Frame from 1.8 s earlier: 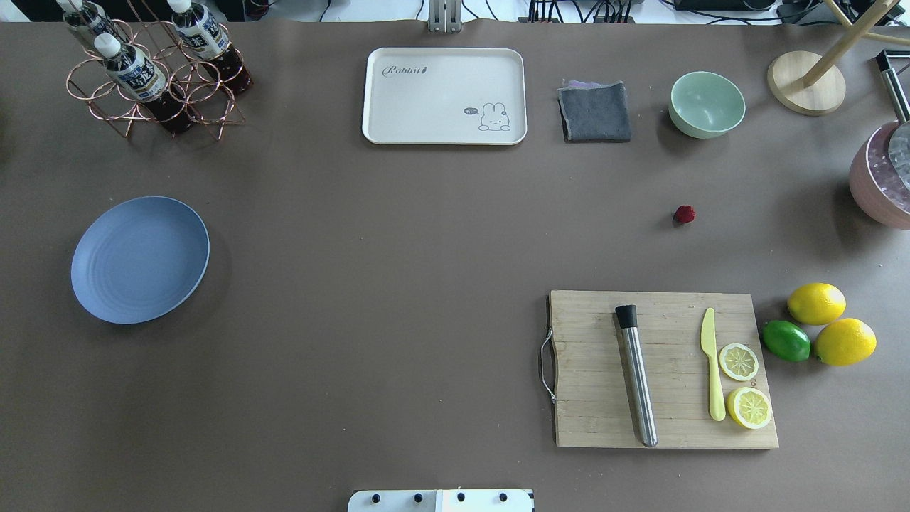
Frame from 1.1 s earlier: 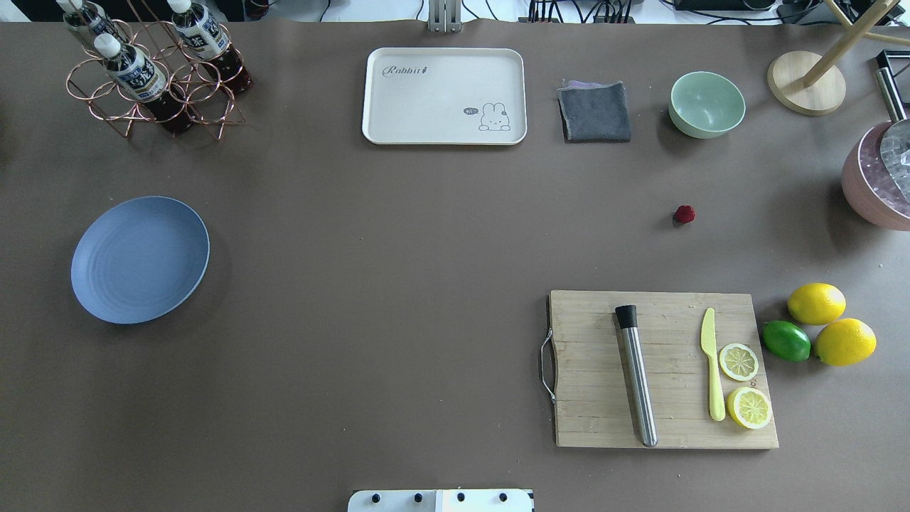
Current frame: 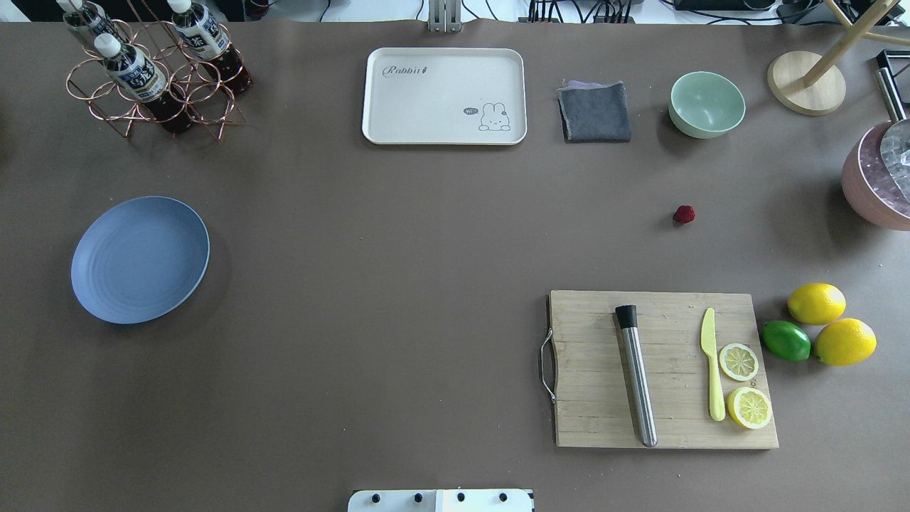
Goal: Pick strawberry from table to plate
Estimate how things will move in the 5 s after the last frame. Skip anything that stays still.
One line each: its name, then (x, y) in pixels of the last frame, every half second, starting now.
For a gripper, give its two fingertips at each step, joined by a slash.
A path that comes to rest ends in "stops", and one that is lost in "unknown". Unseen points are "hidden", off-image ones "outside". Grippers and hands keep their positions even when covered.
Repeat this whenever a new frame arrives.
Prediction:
robot's left gripper: outside outside outside outside outside outside/(39, 201) (43, 215)/(84, 220) (52, 229)/(85, 231) (67, 241)/(95, 243) (74, 247)/(97, 248) (77, 255)/(90, 256)

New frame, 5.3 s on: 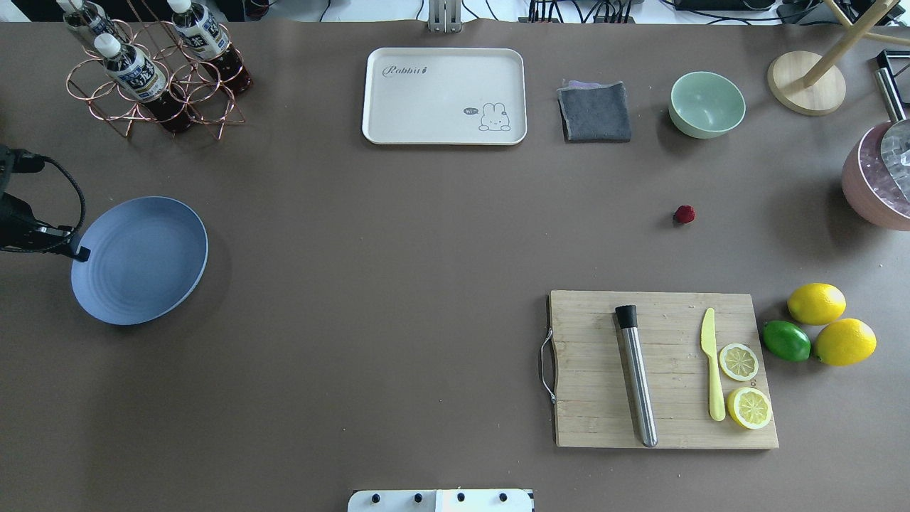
blue plate: (139, 260) (218, 233) (291, 248) (364, 268) (409, 283) (416, 289) (422, 295) stops
red strawberry: (684, 215) (684, 215) (684, 215) (684, 215) (684, 215) (683, 215) (682, 215) (673, 212) (633, 213) (539, 253) (469, 293)
robot's left gripper: (85, 255)/(88, 255) (150, 232)/(151, 232) (264, 251)/(266, 251) (324, 277)/(325, 276) (342, 289)/(344, 289) (349, 297)/(351, 297) (346, 301)/(360, 298) (335, 300)/(370, 292) (306, 277)/(340, 268) (229, 237)/(261, 233) (156, 220)/(188, 220)
robot's right gripper: outside (897, 187)/outside (786, 199)/(837, 191) (688, 207)/(734, 198) (663, 208)/(705, 199) (660, 215)/(698, 206) (660, 220)/(691, 212) (662, 217)/(678, 213) (623, 211)/(639, 209) (522, 251)/(540, 252) (442, 299)/(461, 300)

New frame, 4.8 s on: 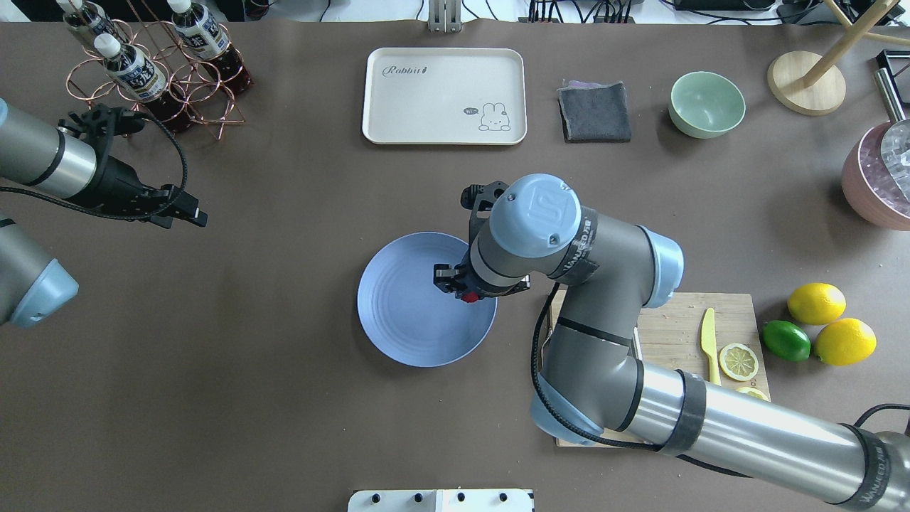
red strawberry: (469, 293) hidden hidden hidden (429, 302) stops
robot's left gripper: (175, 223)/(207, 222) (141, 220)/(174, 220) (139, 221)/(172, 221) (139, 220)/(172, 220) (112, 203)/(148, 202) outside/(33, 158) outside outside outside outside outside
robot's right gripper: (461, 291)/(479, 292) (427, 304)/(446, 305) (419, 301)/(438, 302) (411, 298)/(443, 300) (456, 250)/(512, 253) (634, 173)/(690, 167) (855, 162)/(908, 144) outside outside stops

